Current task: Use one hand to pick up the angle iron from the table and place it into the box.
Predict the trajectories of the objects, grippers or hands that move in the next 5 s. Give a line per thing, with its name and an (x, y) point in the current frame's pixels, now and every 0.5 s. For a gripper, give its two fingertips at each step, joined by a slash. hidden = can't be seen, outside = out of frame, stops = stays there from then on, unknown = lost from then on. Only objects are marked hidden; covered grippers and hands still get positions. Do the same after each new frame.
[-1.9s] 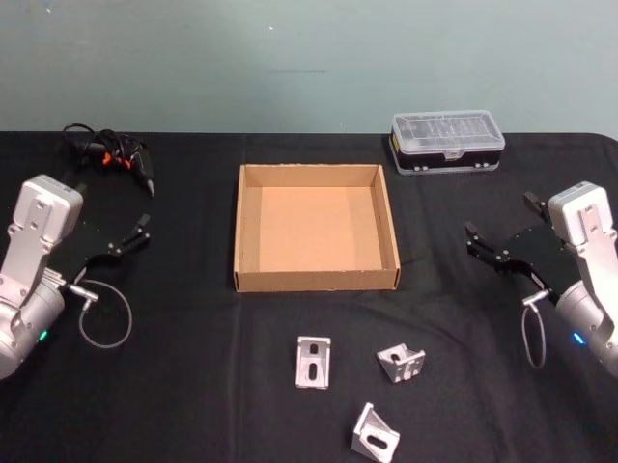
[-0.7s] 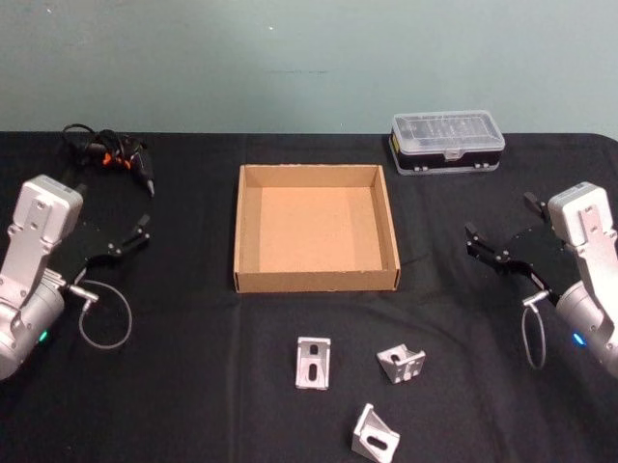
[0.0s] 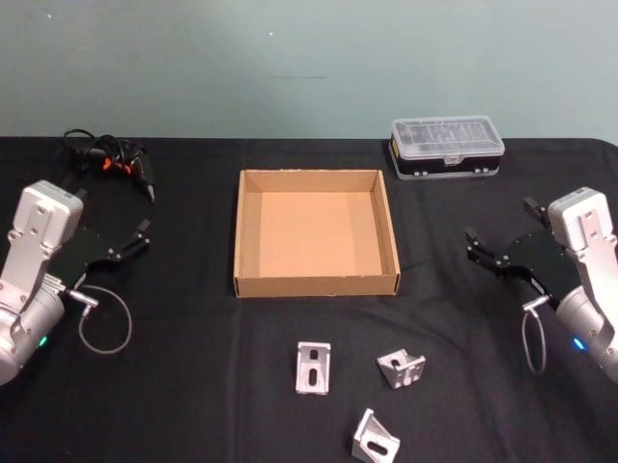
silver angle bracket: (401, 365) (401, 365) (401, 365) (401, 365) (401, 365) (401, 365) (401, 365) (401, 365) (404, 365) (389, 310) (364, 238)
robot's right gripper: (472, 230)/(527, 200) (457, 231)/(506, 192) (439, 298)/(459, 236) (443, 364)/(437, 297) (435, 389)/(422, 324) (425, 404)/(409, 340) (420, 403)/(403, 341) (412, 388)/(402, 348) (409, 375)/(407, 364) (403, 353)/(402, 346) (361, 229)/(362, 223)

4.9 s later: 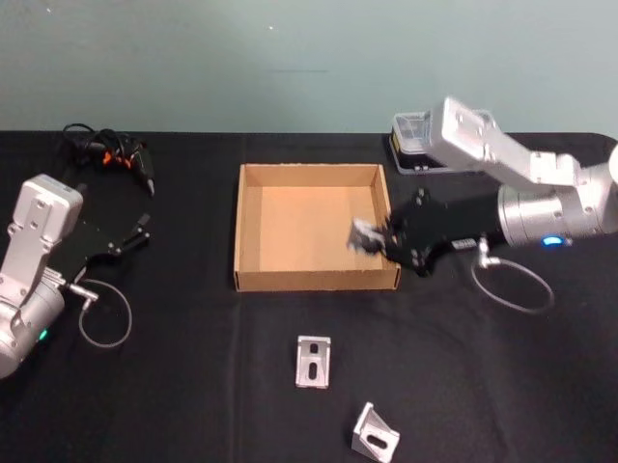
silver angle bracket: (366, 237) (357, 240) (349, 242) (344, 246) (346, 251) stops
robot's right gripper: (369, 247)/(369, 241) (348, 206)/(350, 201) (343, 238)/(345, 233) (339, 250)/(346, 238) (335, 233)/(356, 202) (353, 219)/(389, 177) (362, 288)/(398, 243) (366, 394)/(394, 341) (363, 441)/(388, 383) (354, 447)/(378, 388) (347, 457)/(370, 397)

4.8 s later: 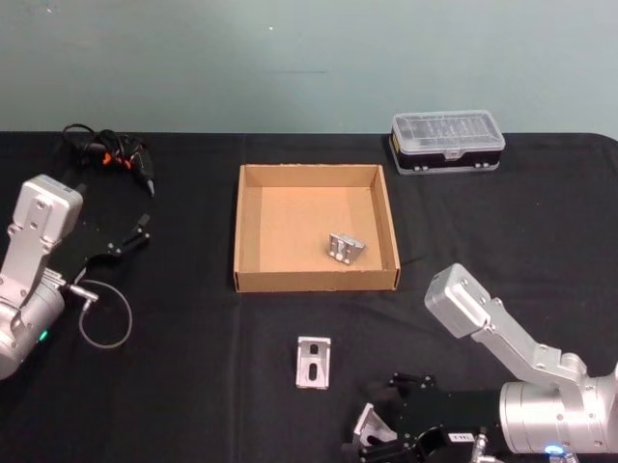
silver angle bracket: (375, 436) (375, 436) (374, 436) (374, 413) (375, 333) (372, 250) (367, 199) (363, 192) (355, 189) (351, 190) (351, 201)
robot's right gripper: (351, 453)/(374, 394) (347, 461)/(370, 401) (351, 451)/(367, 408) (354, 438)/(364, 409) (360, 331)/(374, 304) (346, 238)/(365, 216) (353, 203)/(372, 185) (347, 197)/(366, 180) (339, 194)/(357, 179) (336, 194)/(354, 180) (331, 205)/(357, 184)

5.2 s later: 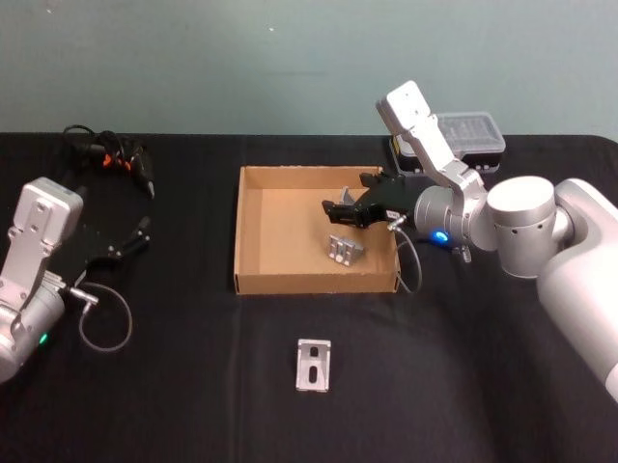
silver angle bracket: (313, 365) (313, 365) (313, 365) (313, 365) (313, 365) (313, 365) (313, 365) (313, 365) (314, 349) (311, 286) (298, 231)
robot's right gripper: (329, 206)/(362, 181) (334, 191)/(375, 160) (334, 248)/(366, 202) (331, 329)/(351, 273) (325, 365)/(341, 310) (312, 377)/(327, 322) (310, 374)/(323, 329) (314, 359)/(320, 339) (319, 349)/(321, 342) (320, 270)/(323, 263) (306, 214)/(310, 208)

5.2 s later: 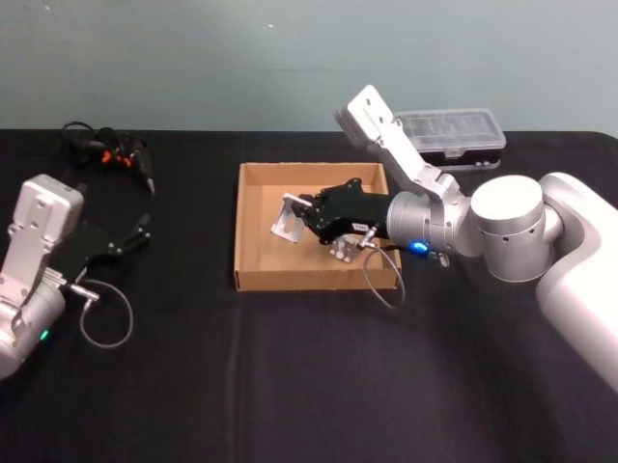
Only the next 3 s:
silver angle bracket: (291, 218) (288, 229) (285, 240) (283, 251) stops
robot's right gripper: (297, 211)/(301, 206) (287, 229)/(291, 224) (286, 236)/(295, 226) (297, 215)/(325, 188) (385, 203)/(436, 171) (442, 213)/(498, 188) (438, 212)/(494, 187)

